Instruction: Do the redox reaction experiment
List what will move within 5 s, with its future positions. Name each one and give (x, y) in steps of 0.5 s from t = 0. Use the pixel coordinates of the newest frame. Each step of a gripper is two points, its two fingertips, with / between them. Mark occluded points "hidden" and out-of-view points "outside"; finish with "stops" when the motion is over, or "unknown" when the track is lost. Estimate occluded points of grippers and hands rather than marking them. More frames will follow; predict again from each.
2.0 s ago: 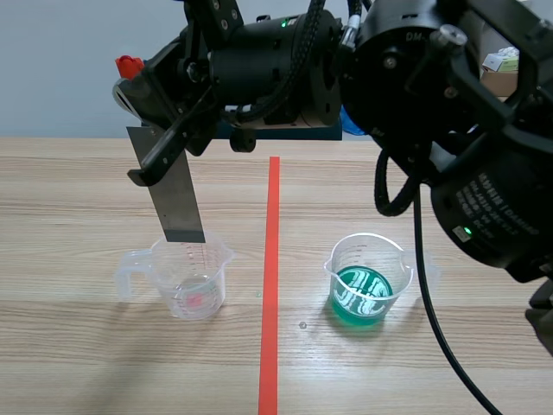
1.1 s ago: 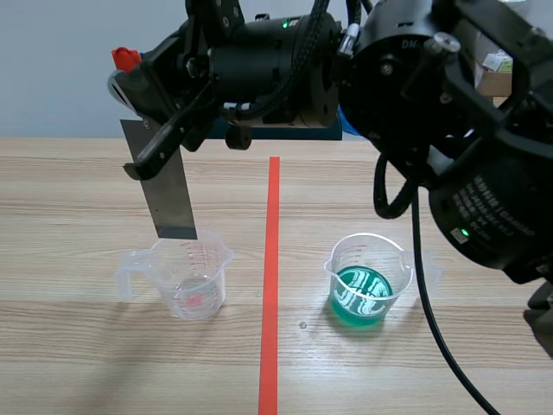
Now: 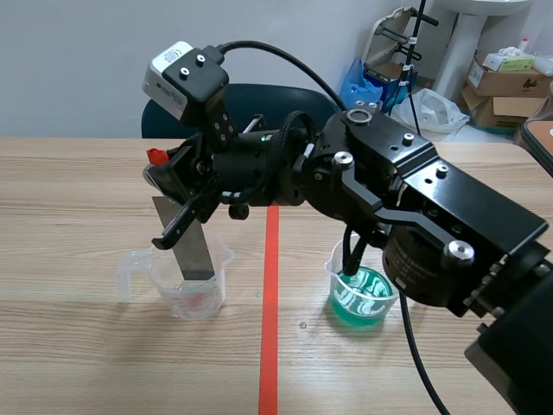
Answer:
metal strip with red handle: (179, 227) (181, 231) (182, 235) (181, 293) stops
robot's right gripper: (156, 169)/(158, 168) (159, 176)/(161, 174) (159, 183)/(161, 180) (120, 230)/(157, 173) (112, 237)/(160, 165) stops

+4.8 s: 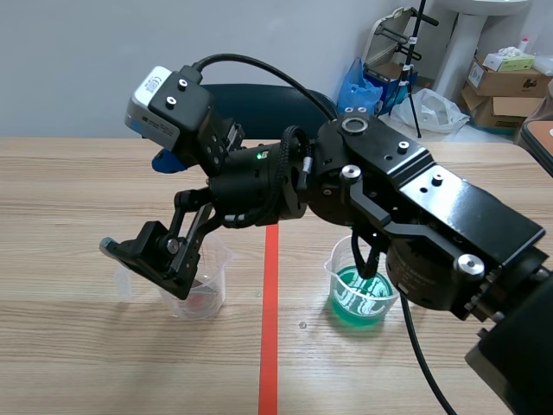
robot's left gripper: outside outside outside outside outside outside outside outside outside outside/(11, 314) outside/(32, 332)
robot's right gripper: (112, 237)/(160, 165) (112, 237)/(160, 165) (112, 237)/(160, 165) (112, 237)/(160, 165) (95, 230)/(148, 154) (160, 179)/(233, 101) (307, 154)/(400, 87) (385, 169)/(489, 104) (405, 151)/(514, 88) (404, 151)/(513, 86) (408, 180)/(512, 112)

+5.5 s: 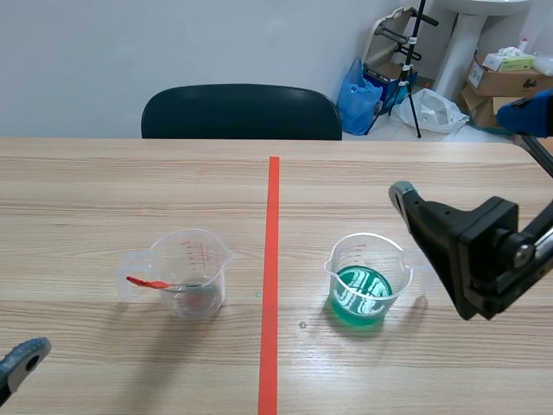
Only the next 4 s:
robot's right gripper: (409, 185)/(512, 117) (416, 203)/(513, 145) (417, 187)/(517, 128) (417, 183)/(518, 123) stops

